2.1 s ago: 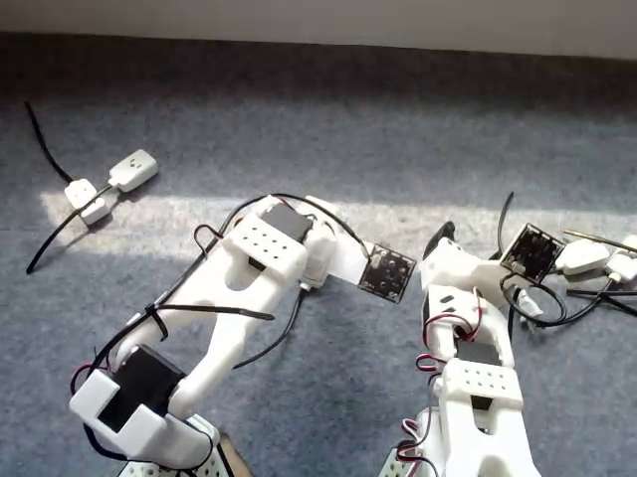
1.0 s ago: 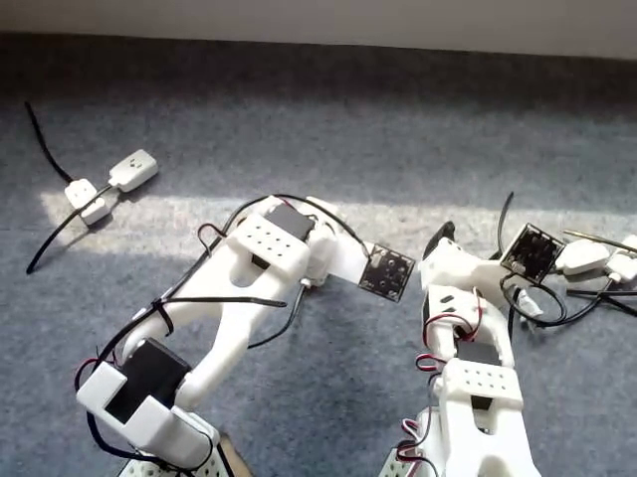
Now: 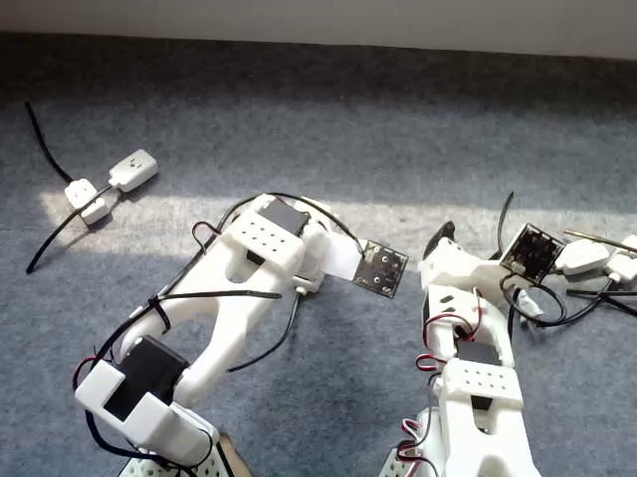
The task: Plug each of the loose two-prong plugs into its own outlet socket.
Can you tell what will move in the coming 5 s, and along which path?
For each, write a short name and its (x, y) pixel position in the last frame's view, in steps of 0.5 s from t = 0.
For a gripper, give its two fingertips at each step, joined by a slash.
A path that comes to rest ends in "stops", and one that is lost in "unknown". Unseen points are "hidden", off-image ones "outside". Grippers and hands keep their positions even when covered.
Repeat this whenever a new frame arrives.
white outlet socket with black cord: (311, 269) (307, 284) (280, 326) stops
left gripper: (306, 247)/(320, 263) (303, 257)/(314, 277) (283, 295)/(286, 313) (282, 298)/(285, 316) (283, 296)/(286, 314) (284, 295)/(279, 331) (298, 281)/(293, 333) (310, 230)/(321, 291) (237, 199)/(301, 210) (187, 248)/(282, 240) (237, 305)/(287, 322)

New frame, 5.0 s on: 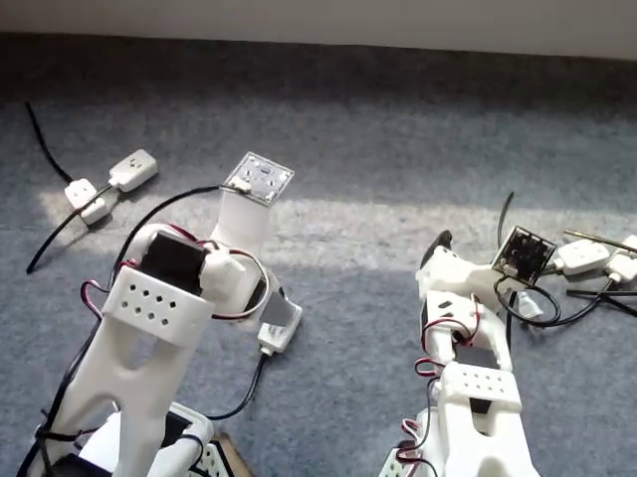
white outlet socket with black cord: (280, 326) (281, 327) (282, 327) (282, 327) (281, 321) (286, 196) (315, 132) (312, 144) stops
white plug with curled black cord: (285, 304) (289, 303) (295, 303) (302, 302) (300, 297) (305, 165) (331, 102) (321, 120) stops
left gripper: (237, 305)/(287, 322) (252, 317)/(289, 330) (261, 321)/(291, 333) (266, 320)/(294, 334) (266, 314)/(294, 328) (271, 189)/(301, 203) (299, 126)/(328, 140) (299, 137)/(323, 151) (228, 105)/(277, 104) (158, 72)/(230, 57) (73, 119)/(137, 112)

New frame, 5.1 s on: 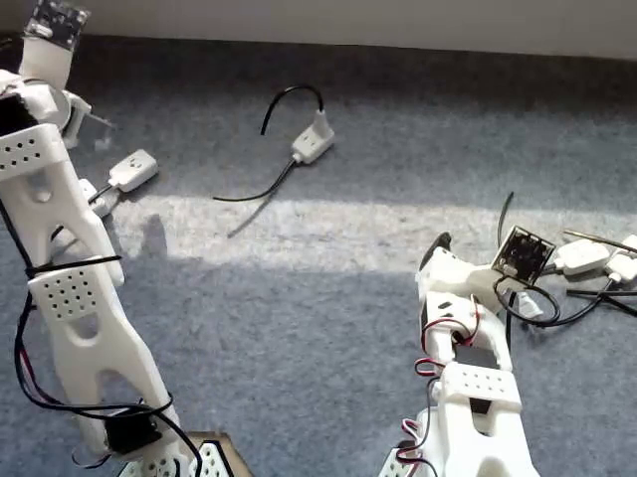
white outlet socket with black cord: (87, 201) (87, 201) (87, 201) (87, 201) (82, 206) (97, 163) (118, 107) (231, 112) (320, 169) (340, 205) (354, 232)
left gripper: (55, 132)/(115, 128) (42, 197)/(94, 195) (62, 204)/(103, 187) (70, 207)/(102, 187) (68, 210)/(94, 197) (82, 167)/(109, 153) (100, 113)/(131, 96) (212, 113)/(246, 98) (303, 163)/(345, 156) (323, 194)/(385, 187) (314, 179)/(400, 162)

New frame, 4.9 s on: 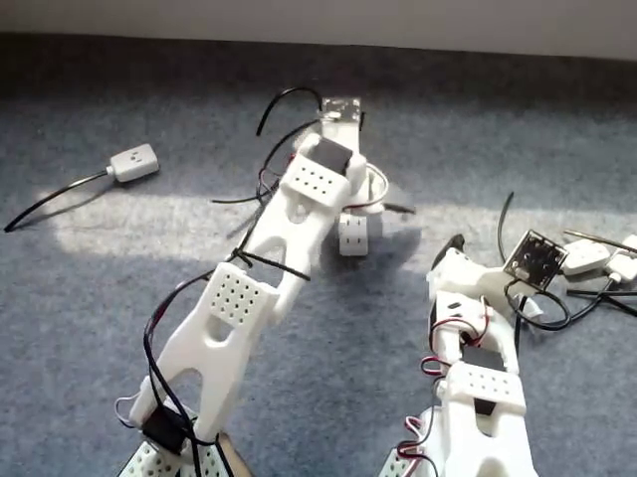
white outlet socket with black cord: (354, 232) (354, 232) (354, 232) (354, 232) (354, 232) (340, 234) (319, 242) (299, 258) (285, 269) stops
left gripper: (338, 217)/(415, 211) (225, 109)/(322, 65) (140, 160)/(223, 117) (130, 175)/(208, 138) (129, 178)/(206, 141) (132, 173)/(211, 135) (129, 168)/(208, 128) (111, 168)/(183, 123) (109, 171)/(182, 125) (136, 181)/(228, 144) (160, 214)/(255, 193)
right gripper: (464, 242)/(460, 236) (444, 226)/(432, 219) (369, 228)/(340, 231) (364, 225)/(318, 231) (368, 231)/(331, 234) (352, 229)/(323, 242) (328, 230)/(305, 254) (303, 245)/(289, 275) (293, 249)/(285, 282) (312, 233)/(305, 265) (304, 244)/(301, 272)

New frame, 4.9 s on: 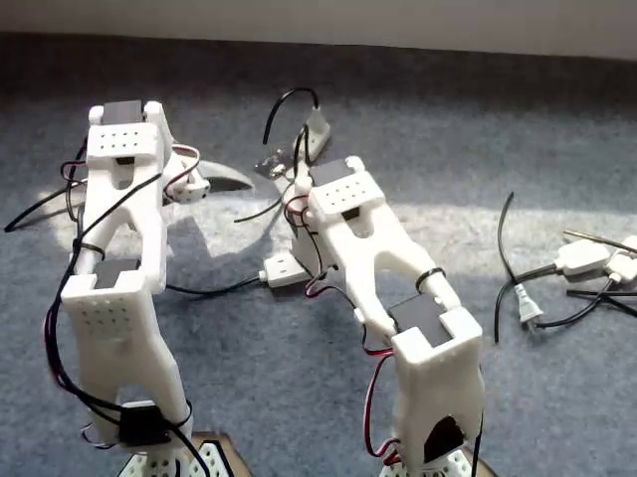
white outlet socket with black cord: (287, 268) (287, 268) (285, 262) (282, 255) (279, 248) stops
white two-prong plug with black cord: (526, 302) (526, 302) (526, 302) hidden hidden (526, 302) (526, 302) (527, 302) (540, 300) (539, 296) (538, 277)
left gripper: (157, 209)/(253, 187) (177, 250)/(271, 235) (200, 260)/(281, 251) (201, 243)/(286, 231) (202, 225)/(291, 210) (271, 243)/(364, 248) (315, 264)/(408, 289) (314, 269)/(405, 301) (313, 270)/(404, 302) (307, 269)/(399, 299) (284, 254)/(383, 270)
right gripper: (307, 242)/(304, 270) (290, 254)/(287, 281) (293, 248)/(293, 275) (359, 206)/(346, 225) (426, 163)/(400, 174) (532, 185)/(499, 194) (568, 240)/(533, 250) (544, 285)/(509, 295) (547, 295)/(522, 302) (546, 291)/(525, 298) (546, 271)/(530, 279)

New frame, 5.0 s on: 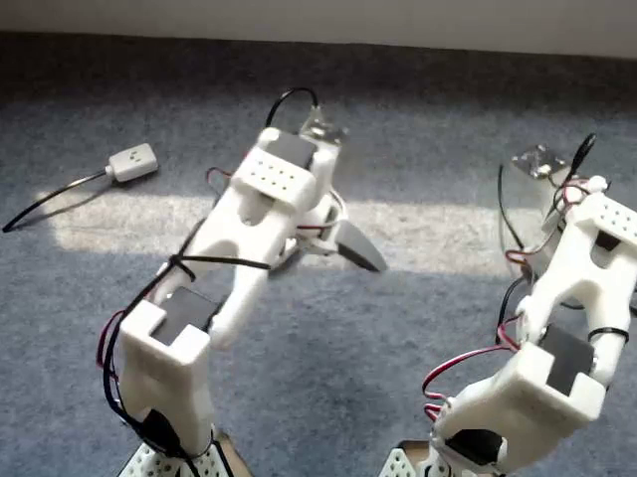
white two-prong plug with black cord: (538, 277) hidden (166, 297) (166, 301) stops
left gripper: (284, 254)/(383, 270) (93, 229)/(203, 195) (11, 270)/(81, 221) (0, 269)/(53, 219) (56, 281)/(123, 227) (126, 299)/(211, 241) (136, 308)/(216, 242) (133, 311)/(197, 262) (133, 311)/(188, 276) (147, 316)/(198, 289) (150, 314)/(197, 289)
right gripper: (546, 271)/(530, 279) (345, 256)/(330, 268) (191, 278)/(174, 291) (178, 223)/(155, 241) (300, 173)/(272, 186) (448, 129)/(414, 135) (489, 129)/(458, 138) (478, 133)/(448, 145) (476, 121)/(443, 132) stops

